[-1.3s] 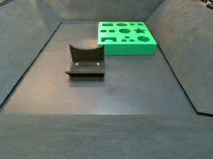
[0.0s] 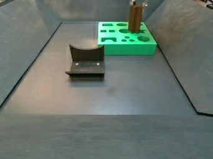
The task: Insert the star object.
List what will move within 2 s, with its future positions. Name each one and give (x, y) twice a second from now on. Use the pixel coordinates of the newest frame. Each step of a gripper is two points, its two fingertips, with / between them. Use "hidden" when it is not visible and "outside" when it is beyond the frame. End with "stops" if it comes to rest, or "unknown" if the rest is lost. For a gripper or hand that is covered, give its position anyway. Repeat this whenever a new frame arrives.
brown star peg: (135, 19) (139, 19) (141, 19) (139, 20) (138, 21)
robot gripper: (132, 8)/(141, 11) (136, 8)/(145, 11) (138, 9)/(147, 11) (136, 10)/(146, 13) (135, 12)/(144, 14)

